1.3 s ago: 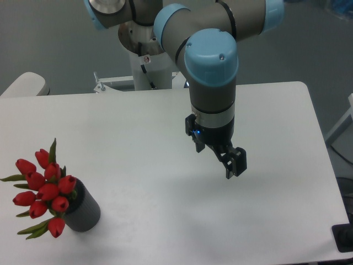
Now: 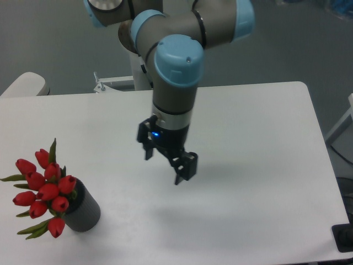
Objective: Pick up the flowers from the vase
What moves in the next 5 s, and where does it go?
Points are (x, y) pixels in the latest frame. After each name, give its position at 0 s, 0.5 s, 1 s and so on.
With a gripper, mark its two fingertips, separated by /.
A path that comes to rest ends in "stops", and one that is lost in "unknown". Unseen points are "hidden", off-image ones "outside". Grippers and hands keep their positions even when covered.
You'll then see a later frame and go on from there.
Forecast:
gripper: (177, 181)/(149, 158) (126, 181)/(97, 159) (104, 172)/(77, 147) (87, 181)/(63, 153) (88, 185)/(65, 156) (87, 192)/(65, 163) (84, 198)/(62, 169) (74, 203)/(53, 173) (67, 204)/(47, 174) (62, 209)/(43, 178) (55, 205)/(43, 188)

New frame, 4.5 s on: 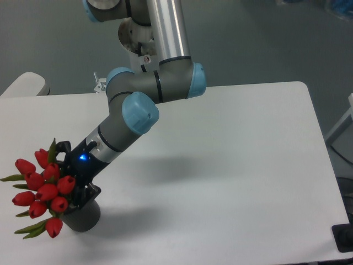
red tulip bouquet: (44, 193) (39, 194) (36, 195) (36, 194) (35, 192) (34, 184) (36, 175) (57, 172) (105, 187) (134, 185) (139, 173)
gripper: (62, 209)/(43, 178) (55, 205)/(43, 188) (54, 205)/(44, 189) (55, 202)/(45, 187) (49, 200)/(38, 186) (43, 193)/(32, 180) (43, 185)/(32, 173) (57, 183)/(45, 171) (104, 203)/(93, 192) (135, 203)/(124, 193) (144, 192)/(134, 183)

